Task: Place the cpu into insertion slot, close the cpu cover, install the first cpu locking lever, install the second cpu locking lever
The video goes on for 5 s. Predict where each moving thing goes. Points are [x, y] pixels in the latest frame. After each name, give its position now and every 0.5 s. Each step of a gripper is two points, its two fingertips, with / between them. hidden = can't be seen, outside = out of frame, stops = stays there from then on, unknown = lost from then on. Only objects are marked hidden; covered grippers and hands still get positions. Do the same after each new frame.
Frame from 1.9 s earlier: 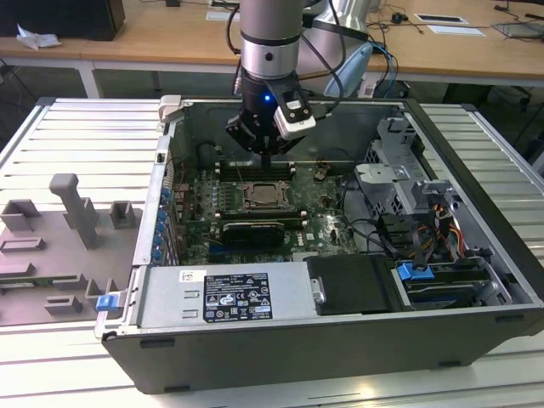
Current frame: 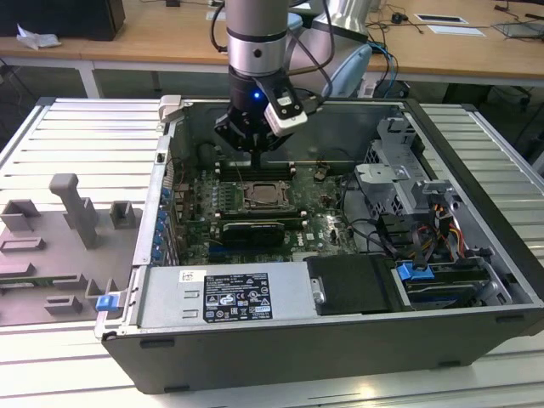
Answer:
gripper: [256, 170]/[255, 170] [255, 170]/[255, 170] [254, 169]/[254, 170] [253, 169]/[253, 170] [252, 170]/[251, 170] [247, 170]/[247, 170] [242, 170]/[242, 170] [240, 170]/[240, 170] [238, 170]/[238, 170] [235, 170]/[235, 170] [232, 171]/[231, 171]

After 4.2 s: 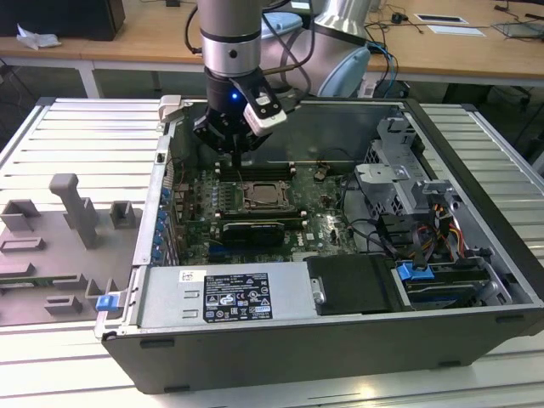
gripper: [236, 170]/[236, 170] [233, 170]/[233, 170] [231, 171]/[230, 171] [229, 171]/[229, 171] [227, 168]/[226, 168] [226, 165]/[225, 166] [226, 164]/[225, 164] [226, 163]/[225, 163] [227, 163]/[226, 163] stops

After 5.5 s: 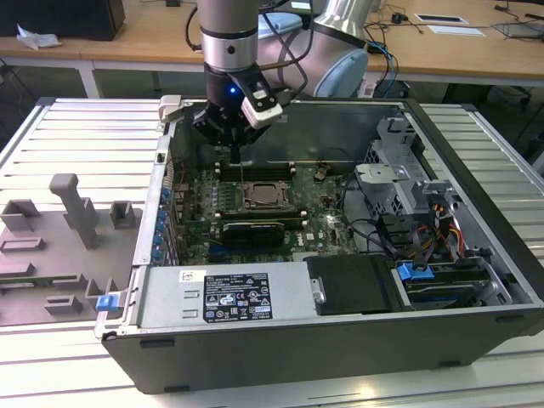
metal cpu locking lever: [242, 173] [244, 173] [250, 174] [259, 175] stops
gripper: [235, 163]/[235, 163] [239, 164]/[238, 164] [243, 164]/[243, 164] [247, 165]/[246, 165] [247, 164]/[247, 164] [247, 166]/[247, 166] [248, 167]/[248, 167] [252, 170]/[252, 170] [254, 170]/[253, 170] [256, 171]/[255, 171] [260, 171]/[260, 171]

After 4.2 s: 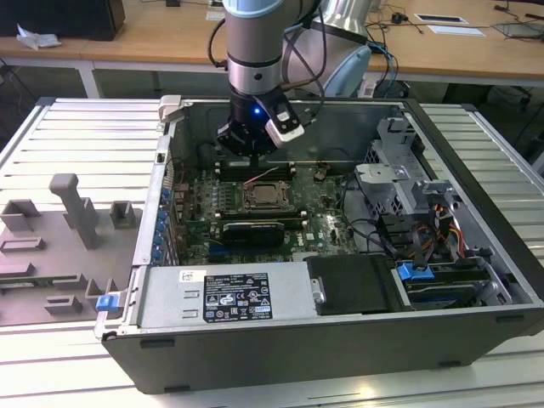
gripper: [254, 170]/[254, 170] [257, 171]/[256, 171] [262, 172]/[261, 172] [264, 172]/[264, 172] [264, 173]/[264, 173] [265, 173]/[265, 173] [269, 174]/[269, 174] [270, 175]/[270, 175] [271, 178]/[271, 178] stops

